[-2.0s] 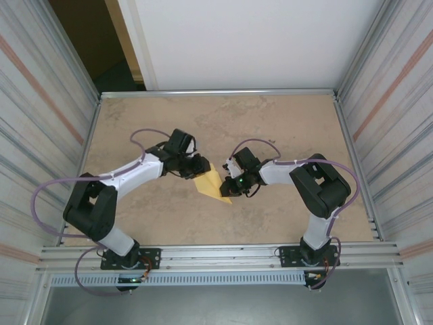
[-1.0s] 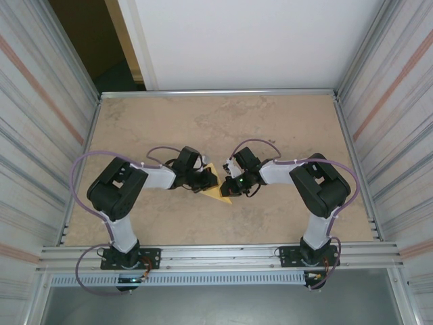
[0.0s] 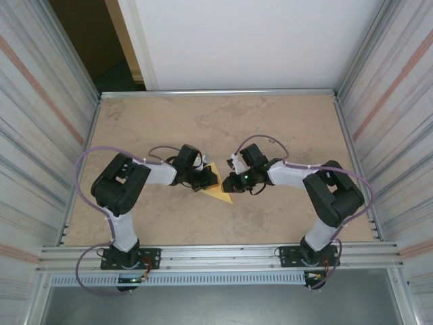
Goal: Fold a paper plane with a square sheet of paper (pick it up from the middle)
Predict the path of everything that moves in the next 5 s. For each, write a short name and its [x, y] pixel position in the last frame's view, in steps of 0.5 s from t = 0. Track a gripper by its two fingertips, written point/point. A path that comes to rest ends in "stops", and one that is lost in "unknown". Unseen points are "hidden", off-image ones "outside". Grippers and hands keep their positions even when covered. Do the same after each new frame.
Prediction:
robot's left gripper: [218, 184]/[218, 184] [218, 184]/[218, 184] [217, 185]/[218, 185] [217, 185]/[218, 184] [218, 184]/[218, 184] [214, 175]/[216, 174] [212, 180]/[214, 179] [210, 179]/[212, 179] [197, 168]/[199, 168] [183, 159]/[186, 158] [181, 164]/[188, 158]
robot's right gripper: [222, 190]/[223, 190] [224, 195]/[224, 195] [231, 204]/[231, 204] [230, 195]/[231, 195] [222, 192]/[222, 192] [222, 192]/[222, 192] [222, 193]/[222, 193] [223, 193]/[223, 193] [221, 192]/[221, 192] [220, 191]/[220, 191] [222, 169]/[229, 170]

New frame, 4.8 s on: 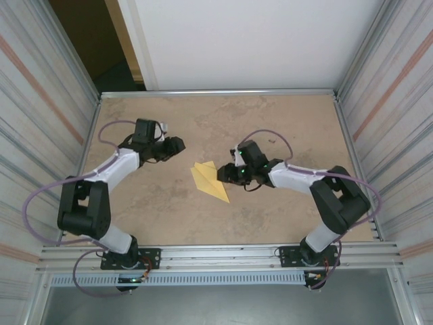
folded yellow paper: [208, 180] [208, 180] [208, 180] [209, 174] [217, 149] [214, 136] [216, 133] [218, 131] [213, 134] [208, 137] [196, 140]
robot's left gripper: [178, 151]/[185, 147] [187, 172]/[195, 165] [189, 171]/[196, 164] [188, 169]/[196, 161] [200, 161]/[209, 155] [214, 146]/[219, 144] [218, 141]/[220, 140] [219, 139]/[220, 138] [219, 140]/[220, 140] [209, 146]/[211, 146] [203, 150]/[204, 150]
robot's right gripper: [218, 177]/[224, 178] [218, 172]/[223, 173] [213, 174]/[216, 175] [215, 172]/[215, 172] [222, 143]/[222, 143] [223, 131]/[223, 131] [224, 128]/[224, 128] [225, 127]/[225, 127] [226, 128]/[227, 130] [243, 135]/[252, 139] [269, 141]/[280, 147]

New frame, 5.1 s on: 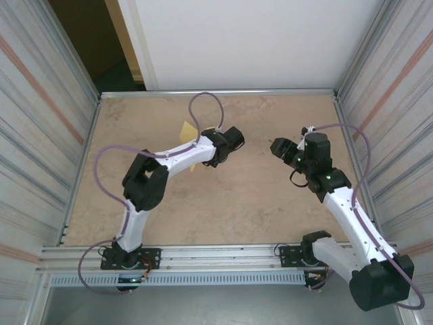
folded yellow paper: [194, 141] [202, 146] [208, 153] [210, 159] [211, 163] [212, 164] [215, 167] [216, 171] stops
robot's left gripper: [200, 152]/[201, 153] [200, 161]/[201, 163] [204, 166]/[207, 169] [221, 176]/[230, 180] [203, 167]/[214, 167] [201, 168]/[213, 167] [207, 174]/[216, 169] [208, 178]/[216, 173] stops
robot's right gripper: [274, 143]/[286, 150] [281, 149]/[293, 156] [278, 149]/[289, 157] [276, 149]/[288, 158] [268, 155]/[280, 164] [258, 156]/[270, 165] [238, 169]/[248, 179] [228, 168]/[235, 175] [224, 174]/[230, 180] [221, 171]/[225, 176] [221, 172]/[222, 173]

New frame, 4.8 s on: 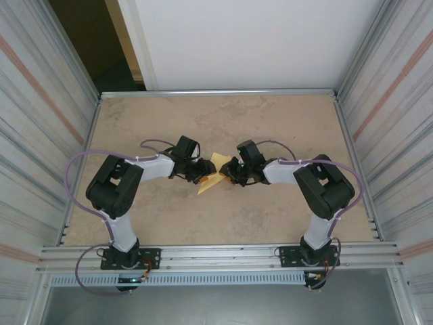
folded yellow paper: [216, 171] [220, 166] [234, 163] [241, 164] [242, 166] [243, 168] [244, 171] [246, 174] stops
robot's left gripper: [208, 178]/[215, 173] [208, 170]/[215, 166] [222, 169]/[233, 173] [227, 173]/[236, 182] [233, 172]/[239, 180] [233, 175]/[237, 182] [232, 181]/[234, 184] [233, 183]/[235, 186] [233, 185]/[235, 188] [234, 186]/[236, 188] [236, 188]/[238, 189]
robot's right gripper: [221, 173]/[223, 175] [225, 171]/[225, 171] [242, 163]/[242, 163] [245, 165]/[245, 165] [245, 167]/[245, 167] [244, 168]/[244, 168] [242, 166]/[246, 174] [249, 164]/[257, 177] [252, 167]/[261, 180] [256, 167]/[266, 179] [260, 173]/[271, 183]

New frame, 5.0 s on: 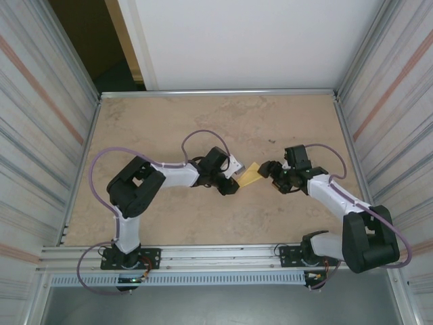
robot's right gripper: [260, 172]/[271, 182] [249, 180]/[261, 187] [248, 178]/[259, 185] [249, 180]/[259, 185] stops

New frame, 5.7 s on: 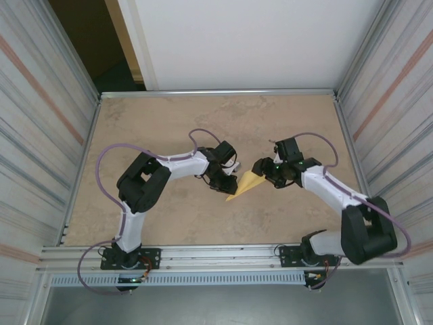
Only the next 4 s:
folded yellow paper: [247, 183] [247, 184] [246, 184] [246, 184] [246, 185] [243, 185] [233, 185] stops
robot's left gripper: [231, 194]/[233, 195] [231, 194]/[233, 195] [231, 194]/[233, 195] [231, 194]/[233, 195] [231, 194]/[233, 194] [223, 188]/[228, 188] [229, 183]/[230, 183] [229, 191]/[230, 191] [229, 193]/[229, 193]
robot's right gripper: [254, 171]/[265, 177] [244, 180]/[246, 181] [242, 180]/[244, 181] [244, 183]/[246, 184] [244, 183]/[246, 184] [242, 184]/[243, 184] [234, 183]/[235, 184] stops

